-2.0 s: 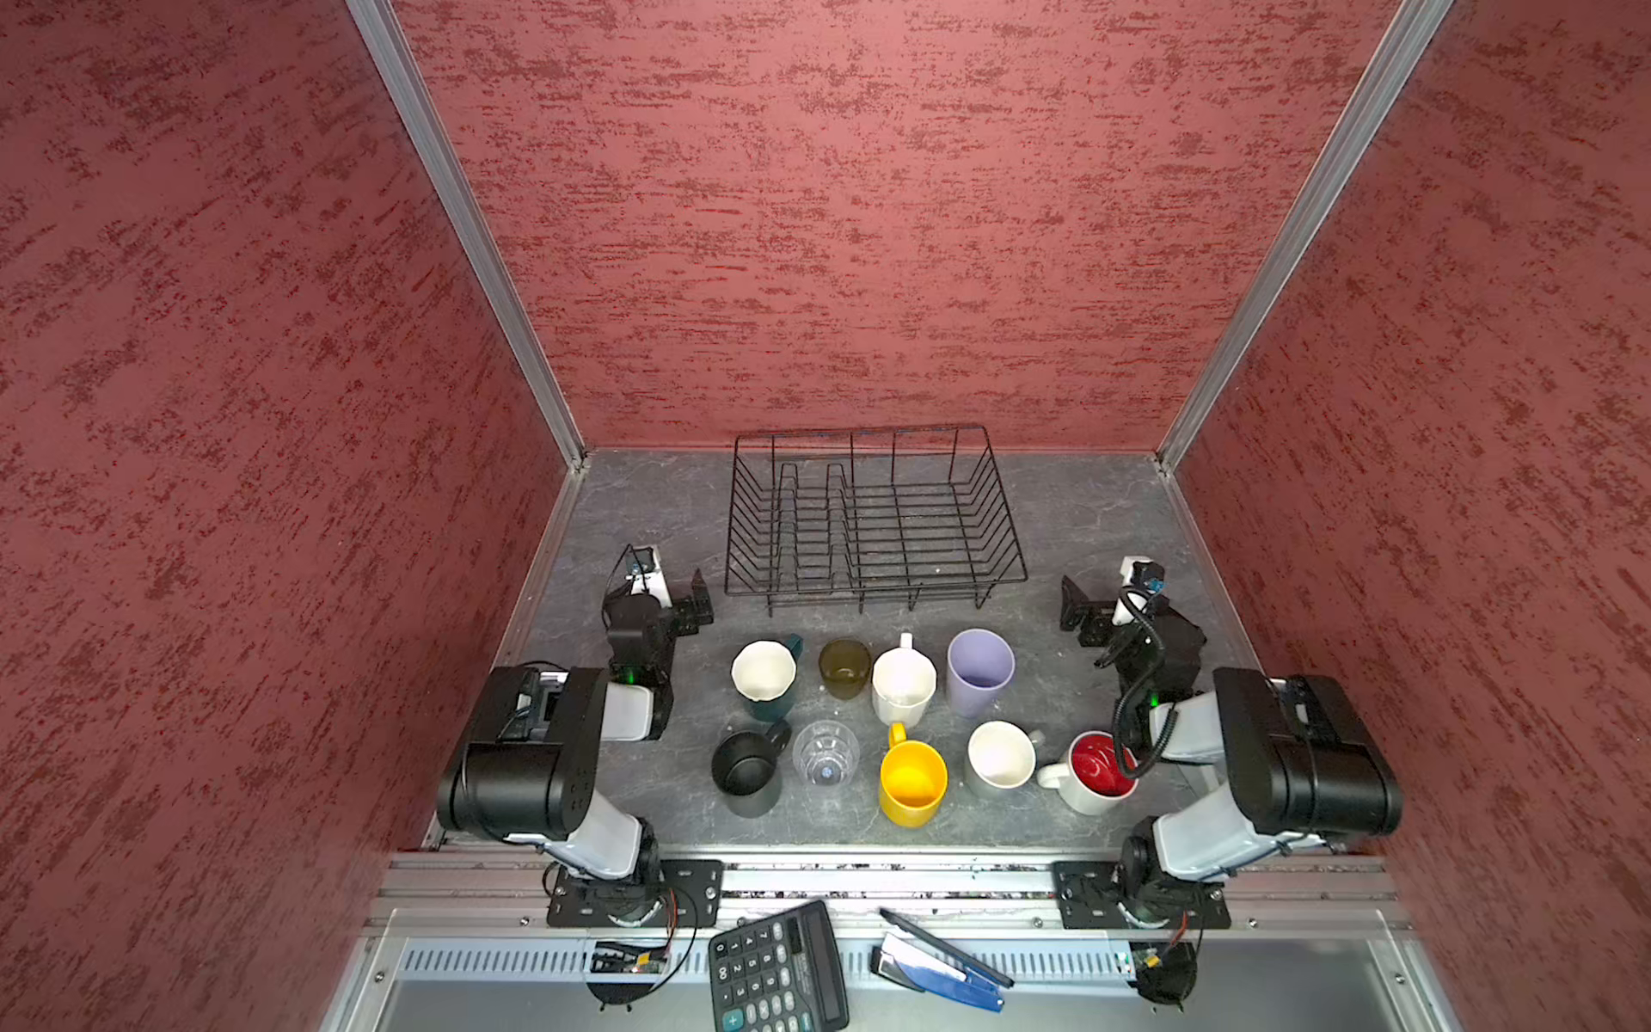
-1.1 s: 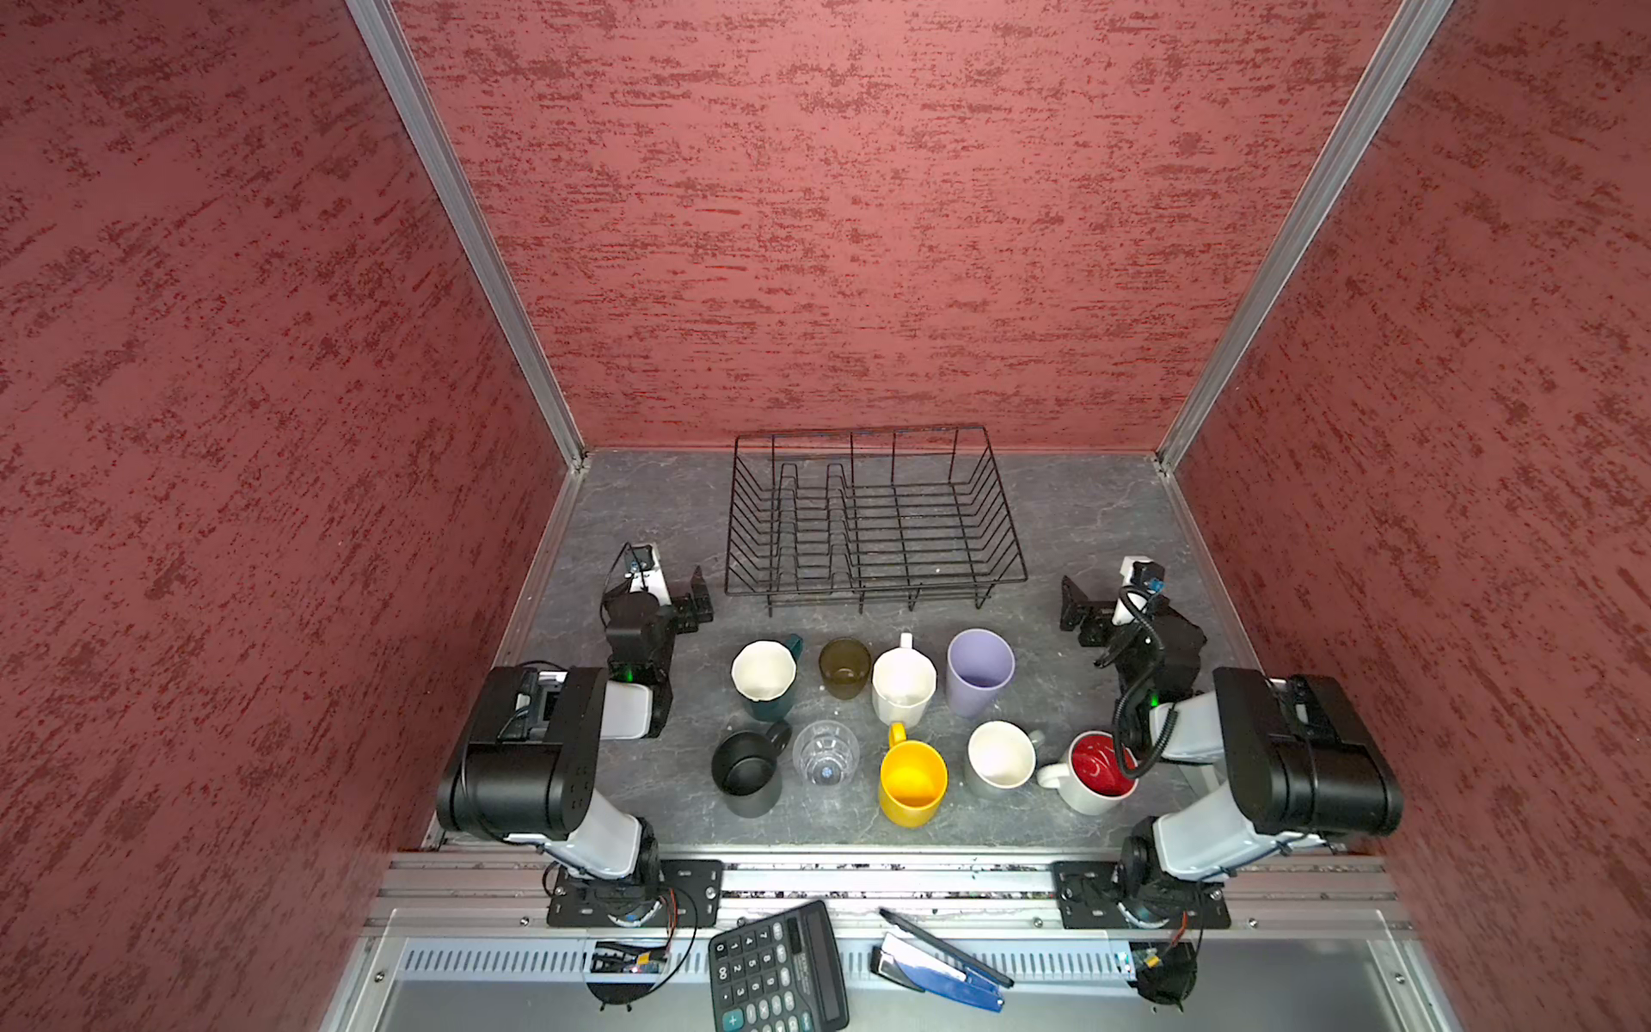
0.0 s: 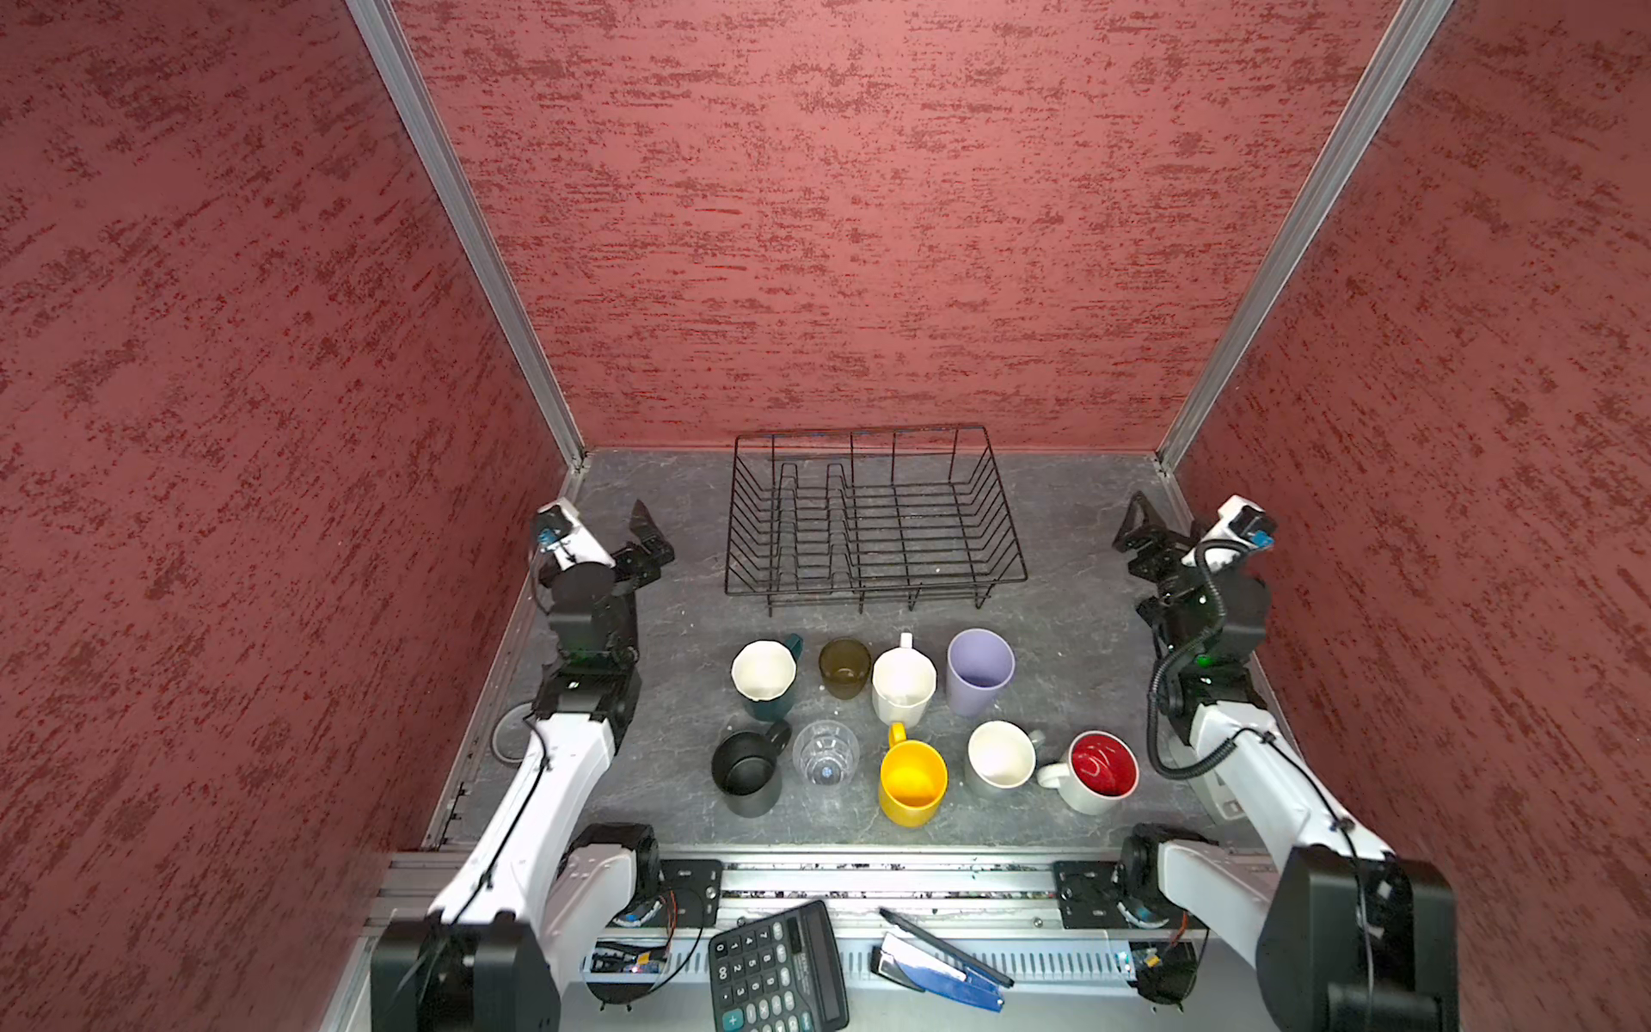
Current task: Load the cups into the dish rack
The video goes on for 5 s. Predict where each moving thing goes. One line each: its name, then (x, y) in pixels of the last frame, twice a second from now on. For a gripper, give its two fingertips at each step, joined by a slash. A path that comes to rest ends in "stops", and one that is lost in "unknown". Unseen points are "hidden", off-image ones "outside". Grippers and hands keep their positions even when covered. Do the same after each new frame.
teal mug with white interior: (766, 679) (766, 679) (766, 679) (766, 679) (766, 679) (766, 679) (768, 676) (773, 666) (759, 665) (723, 668) (748, 610)
robot's left gripper: (573, 537)/(638, 505) (621, 600)/(667, 570) (669, 666)/(708, 634) (705, 697)/(744, 673) (709, 692)/(745, 671) (725, 679)/(757, 663) (736, 674)/(756, 666) (744, 674)/(754, 671) (736, 682)/(740, 680) (688, 687)/(693, 684) (713, 631)/(717, 628)
robot's right gripper: (1137, 495)/(1191, 520) (1107, 483)/(1154, 514) (1064, 497)/(1127, 517) (1039, 504)/(1098, 516) (1019, 509)/(1075, 516) (1010, 514)/(1066, 520) (1006, 515)/(1064, 520) (1004, 518)/(1062, 522) (1001, 517)/(1057, 521) (988, 510)/(1040, 512) (971, 518)/(1009, 507)

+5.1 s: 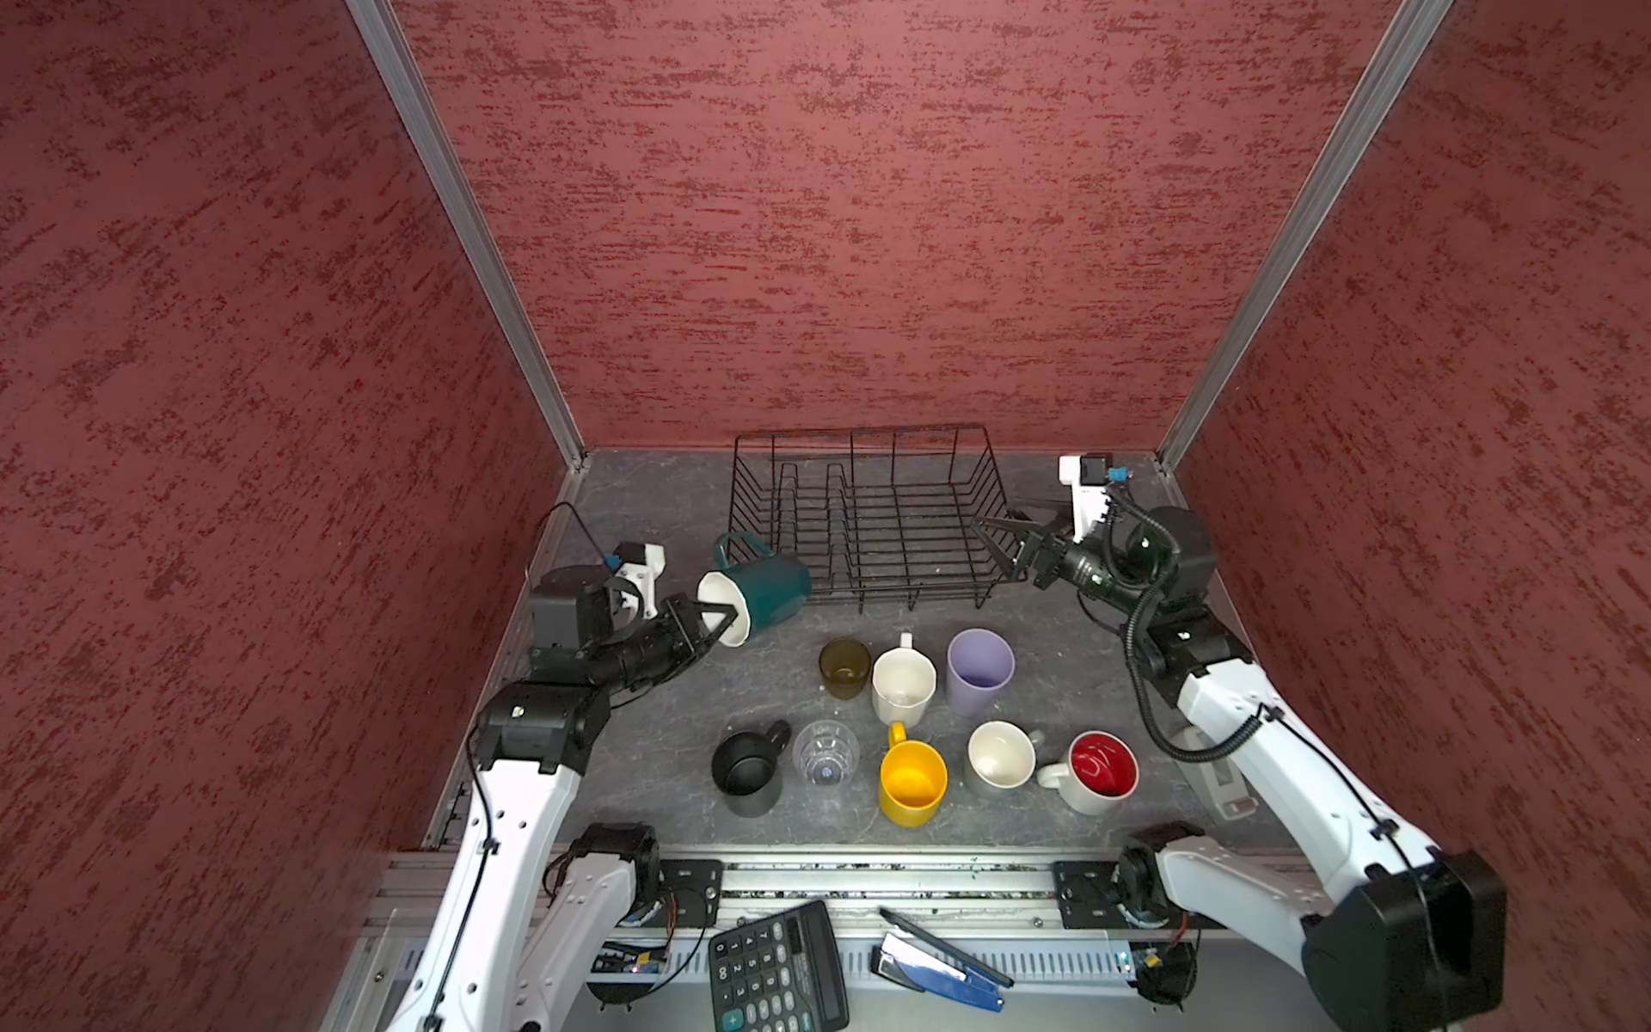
teal mug with white interior: (756, 596) (792, 575) (821, 562) (846, 562) (849, 565) (857, 568) (860, 569) (862, 571) (864, 573) (869, 568) (898, 498)
robot's left gripper: (732, 612)/(735, 610) (788, 571)/(790, 569) (810, 575)/(811, 572) (823, 580)/(824, 578) (826, 582)/(827, 580) (835, 587)/(835, 584) (840, 588)/(841, 585) (841, 586)/(842, 584) (842, 582)/(844, 568) (834, 580)/(839, 559) (749, 555)/(769, 531)
robot's right gripper: (970, 523)/(1003, 505) (935, 553)/(940, 522) (883, 567)/(885, 533) (852, 567)/(857, 534) (848, 575)/(853, 540) (852, 584)/(850, 546) (854, 587)/(849, 552) (854, 586)/(849, 553) (854, 592)/(850, 561) (860, 582)/(862, 555) (890, 510)/(925, 493)

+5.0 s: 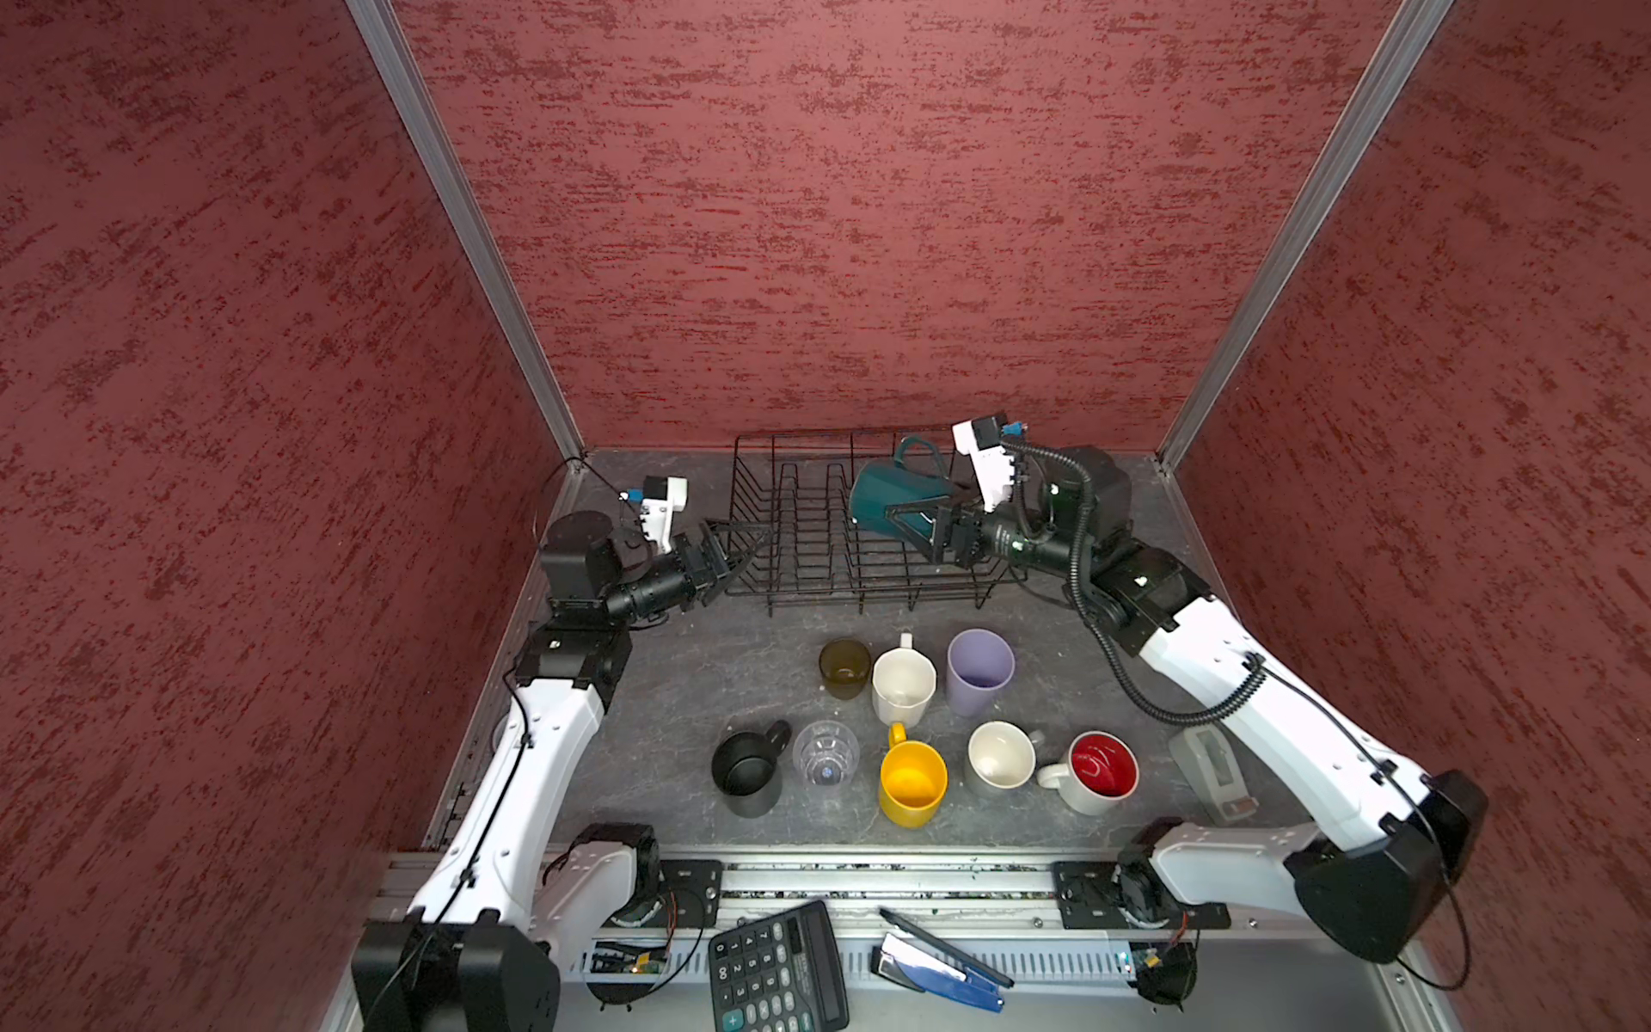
teal mug with white interior: (898, 498) (936, 466) (942, 456) (947, 464) (948, 479) stops
robot's left gripper: (749, 555)/(769, 531) (664, 562)/(704, 539) (632, 575)/(688, 560) (616, 596)/(681, 581) (617, 609)/(682, 593) (620, 618)/(683, 601) (624, 621)/(686, 603) (624, 622)/(686, 604) (624, 623)/(685, 605) (625, 646)/(684, 619) (643, 676)/(694, 643)
robot's right gripper: (889, 510)/(925, 494) (923, 480)/(972, 471) (931, 462)/(979, 452) (944, 473)/(989, 461) (941, 485)/(983, 472) (939, 491)/(980, 477) (938, 490)/(979, 476) (932, 486)/(980, 473) (926, 473)/(977, 462) (922, 411)/(977, 404) (933, 455)/(988, 451)

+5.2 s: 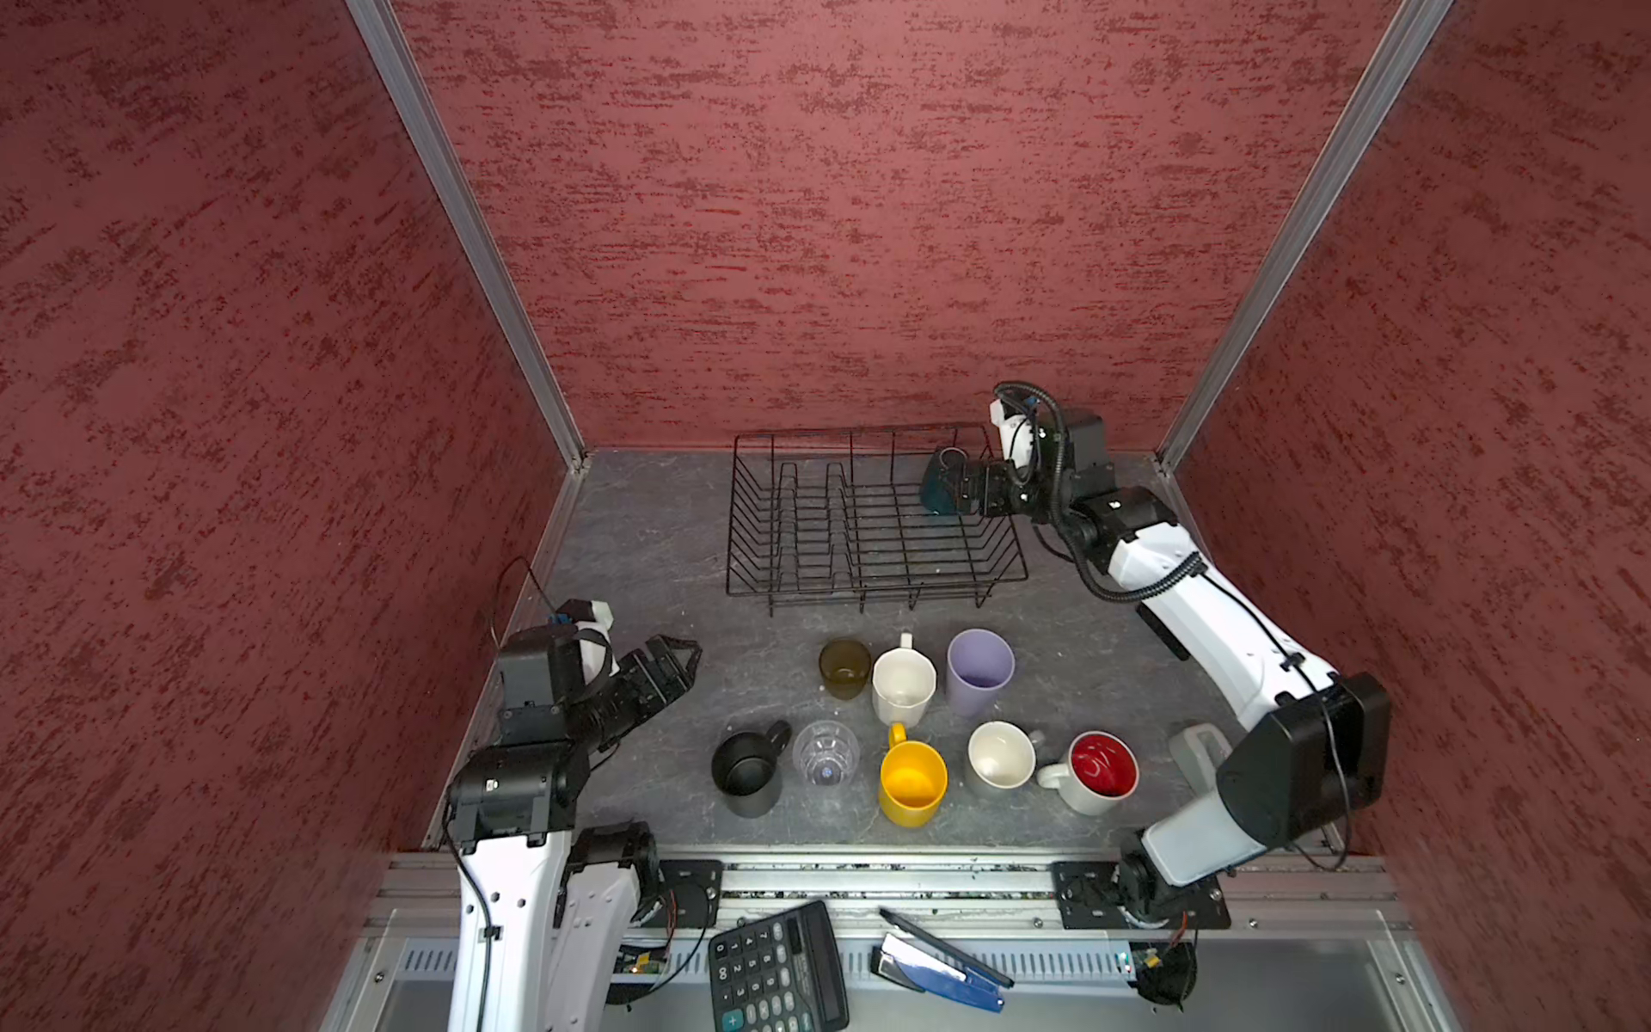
black mug: (748, 769) (748, 769) (748, 769) (749, 768) (750, 766) (751, 764) (744, 744) (751, 709) (770, 669) (800, 634) (830, 598)
robot's left gripper: (655, 682)/(699, 648) (670, 737)/(714, 707) (686, 764)/(733, 739) (692, 768)/(737, 749) (702, 775)/(742, 756) (718, 763)/(736, 754) (715, 764)/(720, 762) (707, 732)/(712, 730) (749, 669)/(752, 667) (790, 609)/(791, 608) (809, 598)/(810, 597)
robot's right gripper: (942, 477)/(998, 472) (948, 504)/(1004, 499) (950, 503)/(1006, 499) (951, 502)/(1006, 497) (948, 503)/(1003, 498) (947, 505)/(1001, 500) (945, 507)/(998, 503) (938, 518)/(985, 510) (926, 536)/(947, 510) (893, 577)/(902, 546) (882, 587)/(883, 553)

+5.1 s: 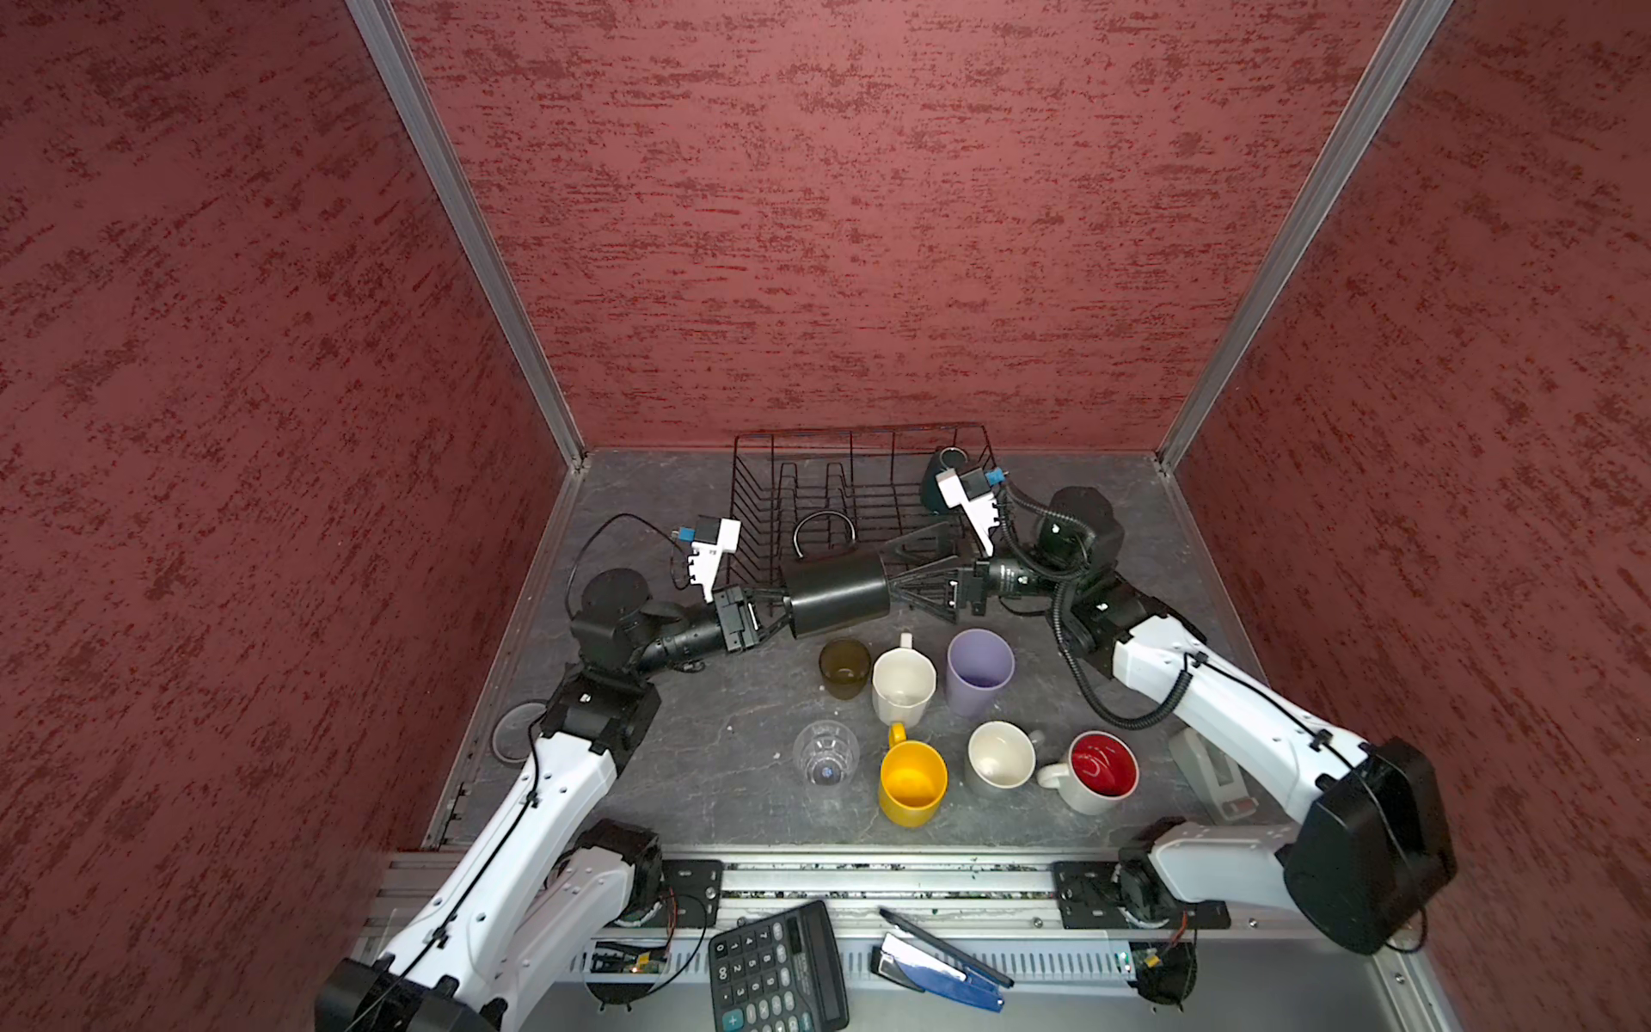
black mug: (836, 591) (825, 583) (828, 570) (828, 570) (828, 568) (828, 568) (830, 569) (832, 569) (841, 566) (879, 546) (916, 526)
robot's left gripper: (809, 596)/(810, 596) (803, 590)/(804, 589) (808, 579)/(808, 578) (810, 577)/(810, 576) (811, 576)/(811, 575) (812, 576)/(812, 575) (813, 577)/(813, 576) (813, 578)/(813, 577) (812, 580)/(812, 578) (806, 581)/(809, 569) (774, 581)/(790, 566)
robot's right gripper: (883, 587)/(882, 552) (895, 559)/(899, 531) (912, 563)/(897, 526) (890, 569)/(876, 533) (861, 572)/(848, 538) (836, 576)/(827, 547) (829, 580)/(822, 554) (828, 581)/(822, 556) (827, 581)/(822, 558) (826, 579)/(825, 557) (869, 552)/(886, 536)

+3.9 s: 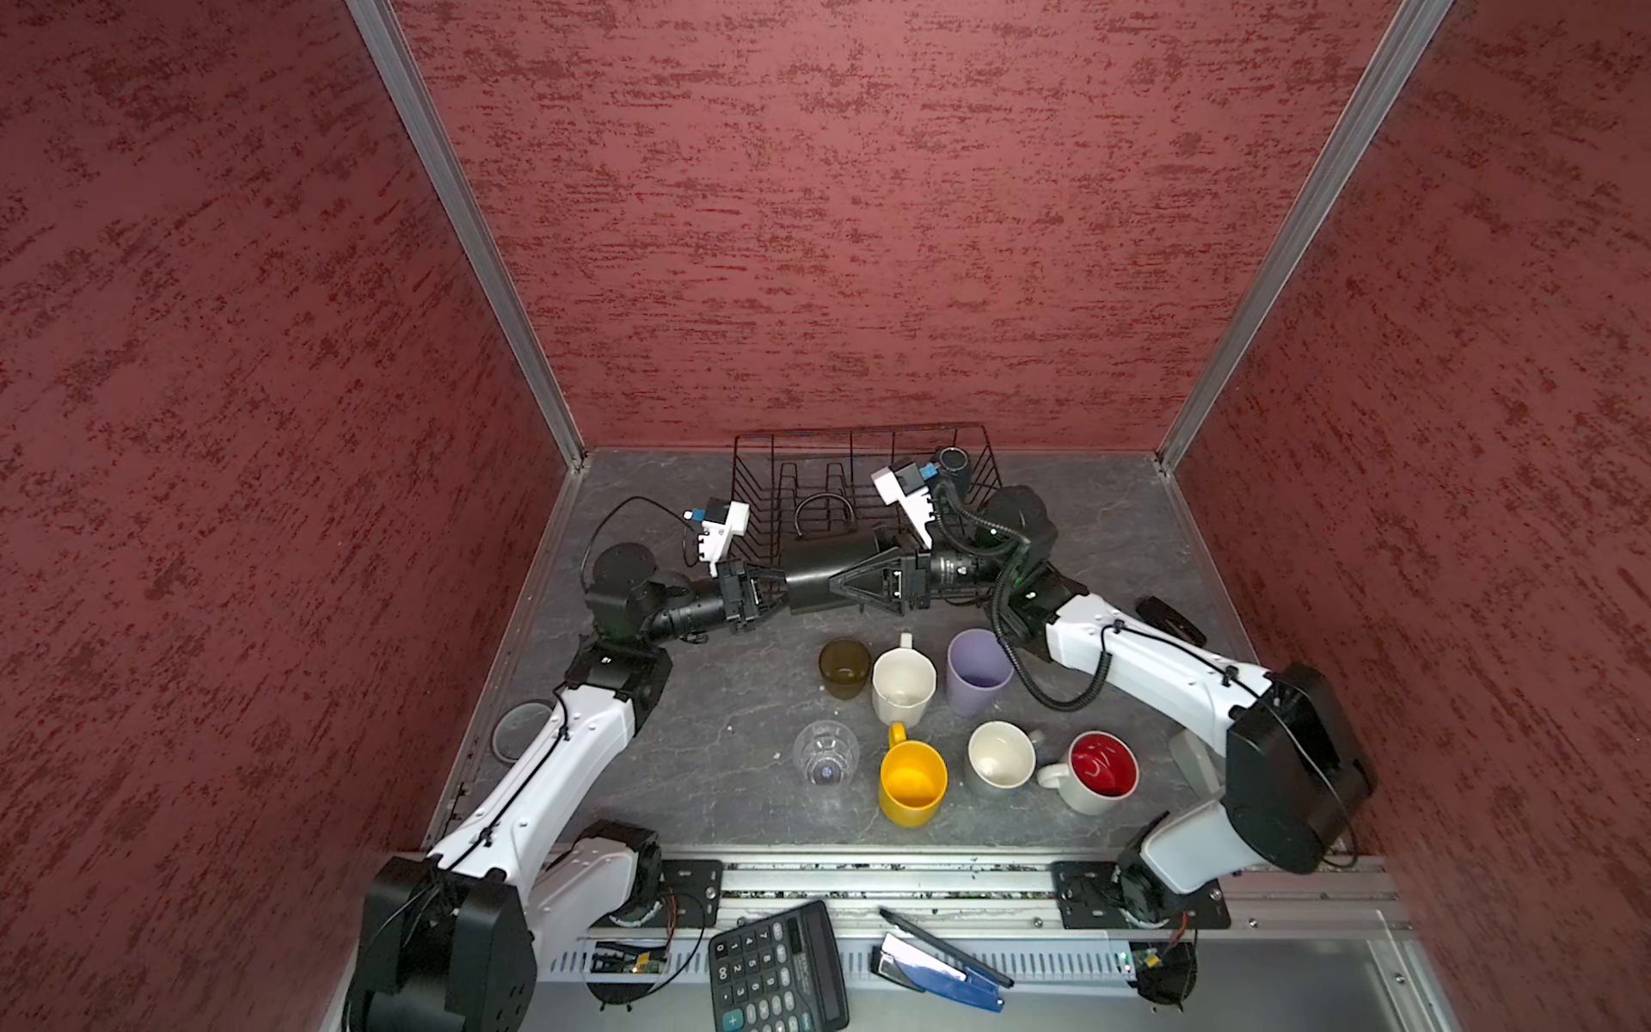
black mug: (833, 570) (871, 550) (909, 530) (944, 517) (960, 524) stops
robot's left gripper: (812, 580)/(813, 578) (808, 581)/(811, 572) (786, 582)/(798, 567) (707, 581)/(745, 561) (657, 599)/(706, 582) (656, 613)/(709, 593) stops
robot's right gripper: (828, 582)/(822, 557) (827, 579)/(824, 557) (856, 563)/(866, 542) (930, 511)/(974, 504) (944, 529)/(992, 520) (944, 521)/(992, 509) stops

